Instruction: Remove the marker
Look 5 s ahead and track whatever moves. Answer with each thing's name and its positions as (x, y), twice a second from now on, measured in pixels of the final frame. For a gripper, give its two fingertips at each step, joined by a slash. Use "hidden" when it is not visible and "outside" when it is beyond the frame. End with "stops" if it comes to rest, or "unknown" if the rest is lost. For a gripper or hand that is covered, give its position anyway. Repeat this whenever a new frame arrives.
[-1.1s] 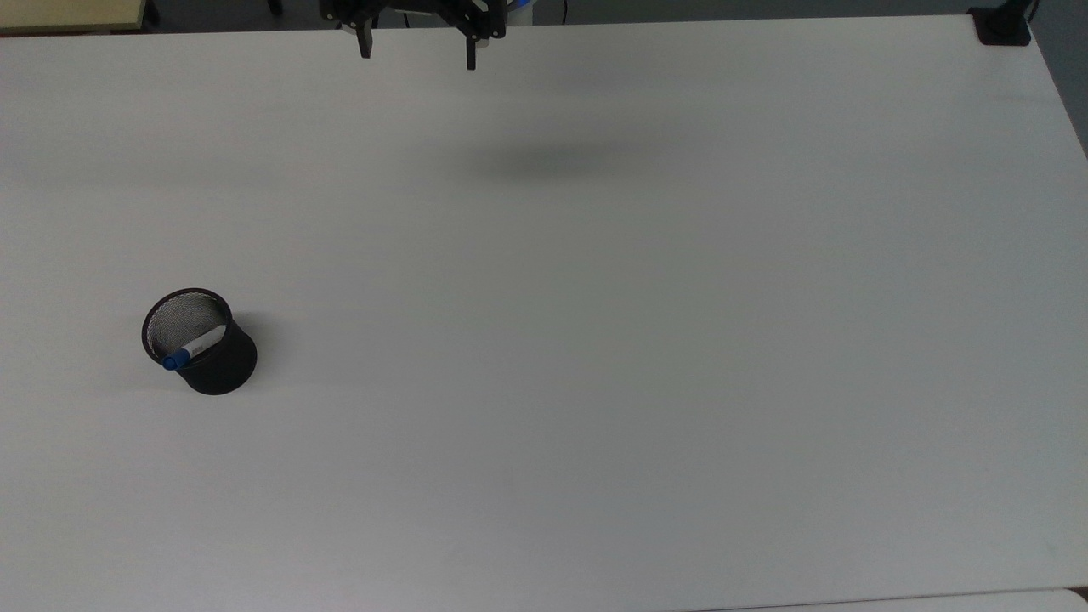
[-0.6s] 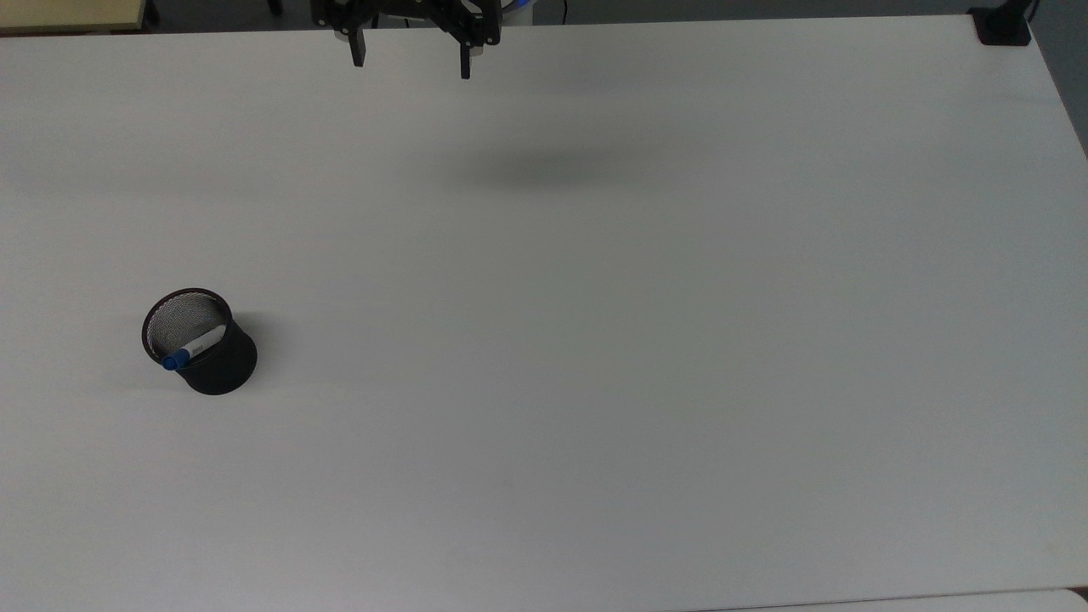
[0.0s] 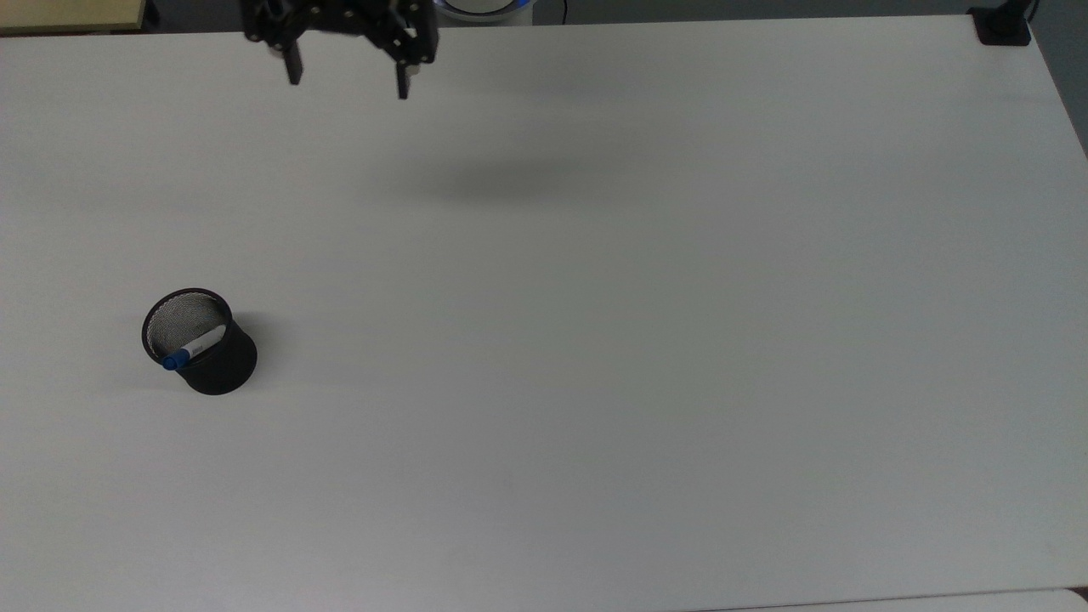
white marker with blue cap: (197, 347) (197, 347) (197, 347) (197, 347) (197, 347) (193, 348) (164, 333) (211, 295) (355, 274) (406, 299) (362, 332)
gripper: (304, 78)/(402, 91) (218, 176)/(311, 195) (162, 273)/(251, 294) (129, 333)/(203, 354) (152, 366)/(188, 376) (159, 371)/(176, 376) (120, 355)/(139, 361) (190, 319)/(211, 323) (359, 316)/(377, 316) (412, 348)/(435, 347) (406, 336)/(489, 332)

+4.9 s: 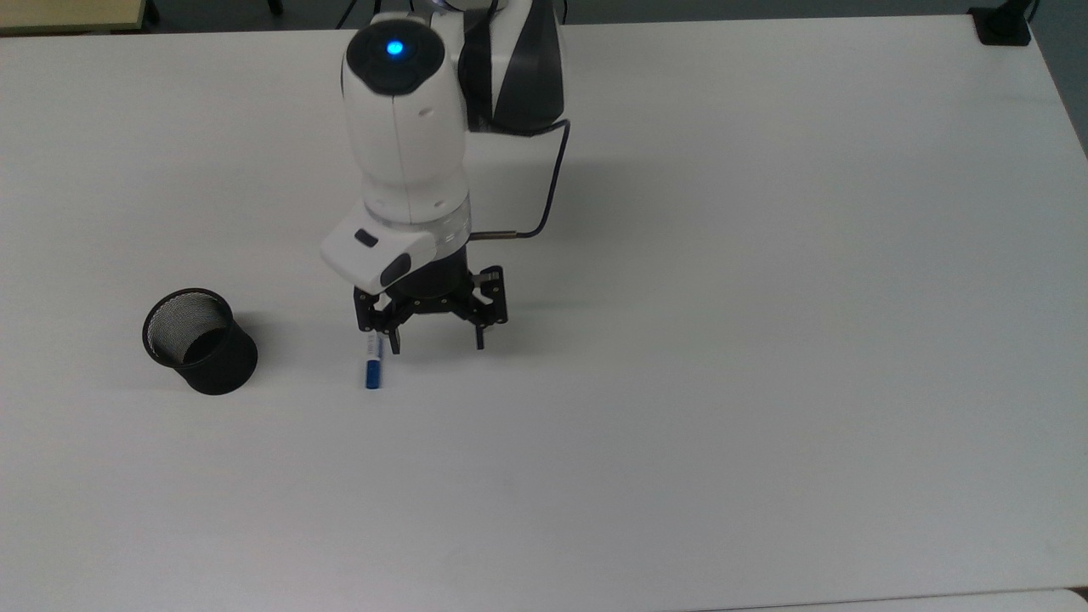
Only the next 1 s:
white marker with blue cap: (376, 332) (307, 334) (269, 335)
gripper: (400, 349)/(475, 345) (447, 204)/(537, 202) (431, 51)/(528, 51)

